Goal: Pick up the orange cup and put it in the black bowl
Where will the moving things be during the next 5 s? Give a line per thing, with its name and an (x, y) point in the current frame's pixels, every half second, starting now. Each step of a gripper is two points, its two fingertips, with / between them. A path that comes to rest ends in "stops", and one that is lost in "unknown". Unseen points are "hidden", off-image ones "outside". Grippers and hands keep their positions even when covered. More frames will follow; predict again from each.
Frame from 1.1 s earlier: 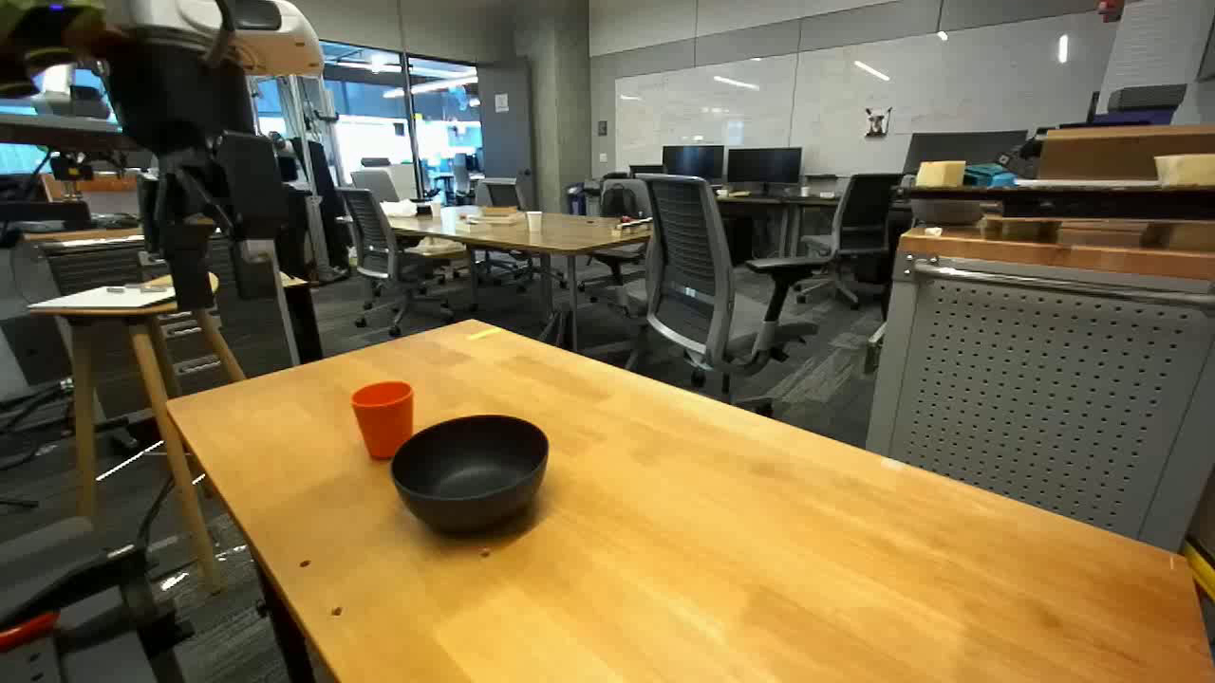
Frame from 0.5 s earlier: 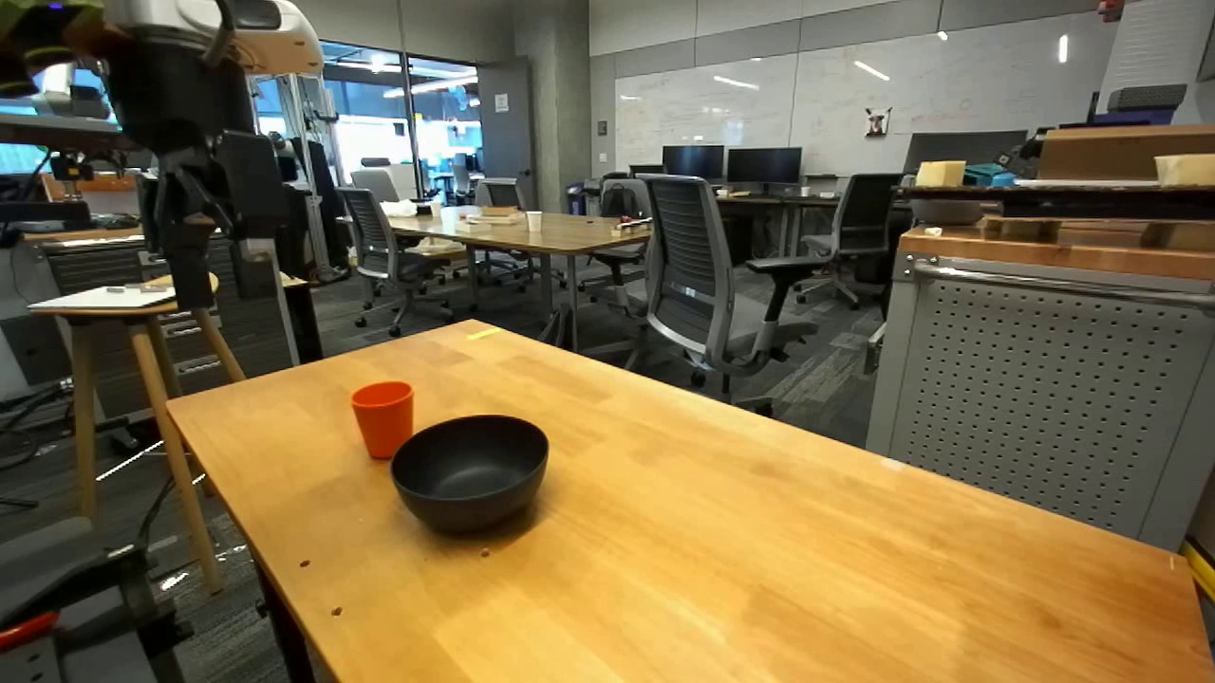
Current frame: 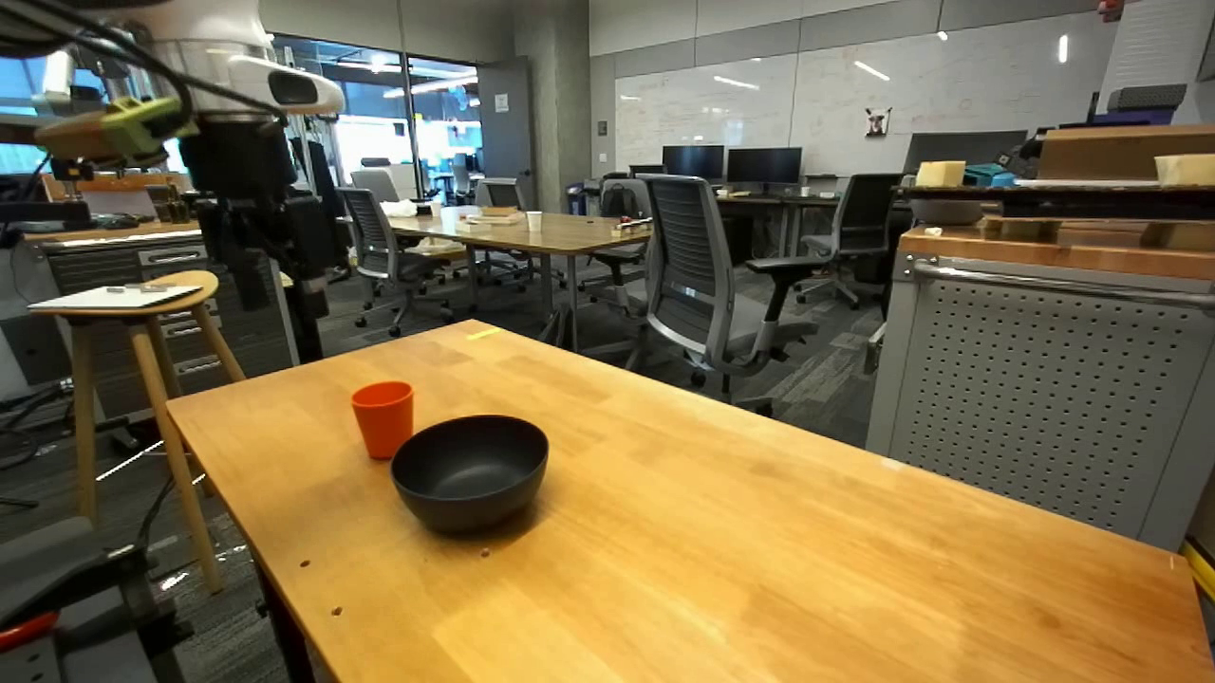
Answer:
orange cup: (383, 419) (383, 419) (383, 419) (383, 419) (383, 420) (377, 422) (370, 409) (401, 368) (441, 334) (449, 392) (456, 450)
gripper: (317, 317)/(261, 310) (357, 383)/(309, 367) (421, 402)/(376, 388) (439, 405)/(408, 393) (435, 413)/(396, 395) (406, 432)/(375, 414) (387, 429)/(363, 413) (426, 349)/(404, 341) (467, 338)/(448, 329) (463, 421)/(448, 399) (478, 466)/(462, 438)

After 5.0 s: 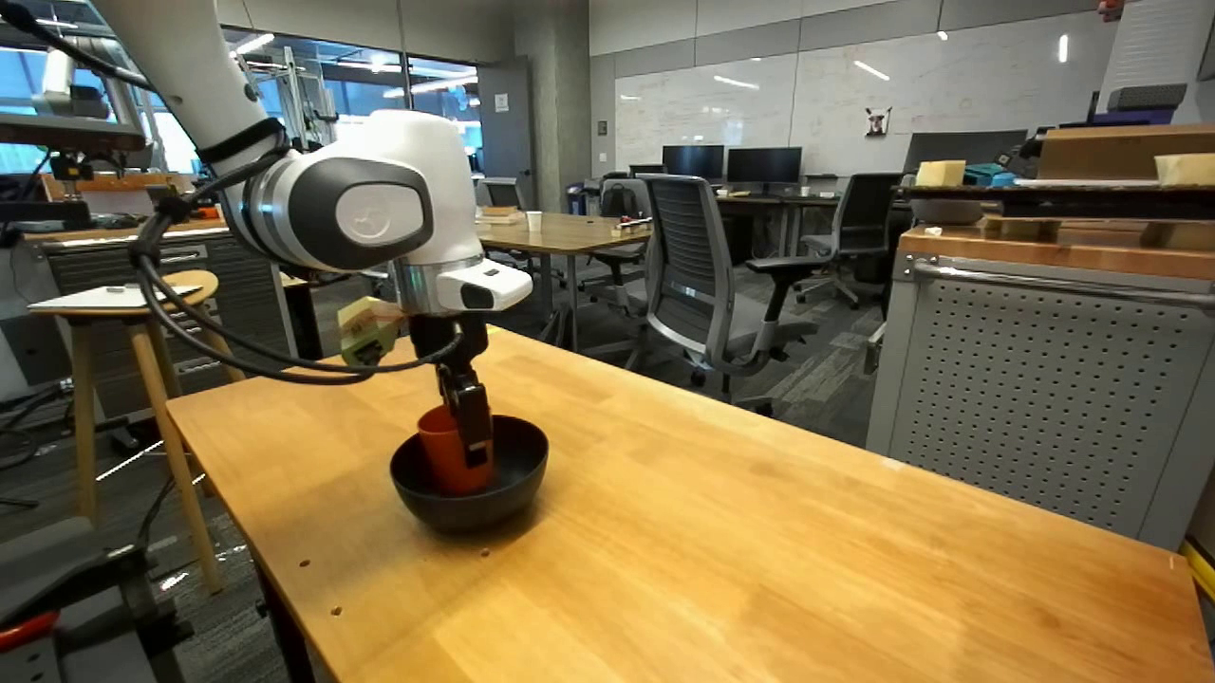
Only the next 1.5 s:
gripper: (478, 466)/(462, 438) (465, 422)/(442, 391) (407, 281)/(375, 265) (321, 157)/(278, 152)

